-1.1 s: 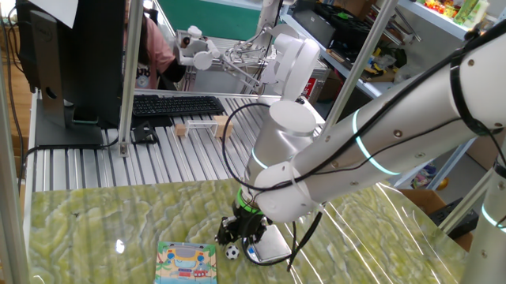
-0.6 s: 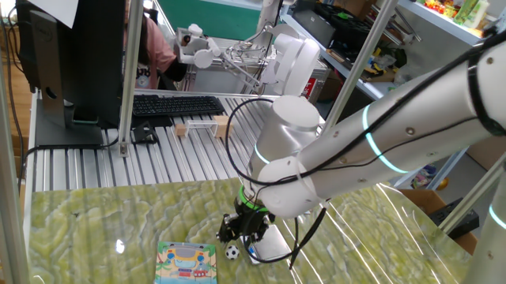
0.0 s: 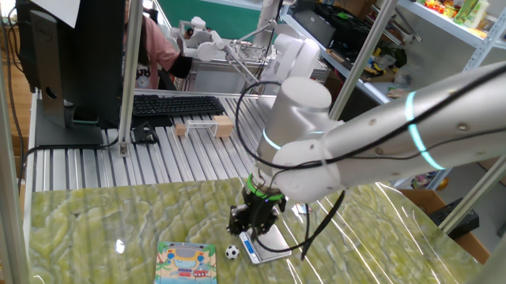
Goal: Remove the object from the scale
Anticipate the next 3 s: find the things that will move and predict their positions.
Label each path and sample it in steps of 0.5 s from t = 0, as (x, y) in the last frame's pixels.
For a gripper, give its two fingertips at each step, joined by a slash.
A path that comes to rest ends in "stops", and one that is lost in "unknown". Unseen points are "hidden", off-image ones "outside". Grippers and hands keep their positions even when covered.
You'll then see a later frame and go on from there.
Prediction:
gripper: (233, 241)/(252, 241) (247, 238)/(253, 237) (264, 241)/(264, 241) (277, 239)/(277, 239) (291, 235)/(291, 235) stops

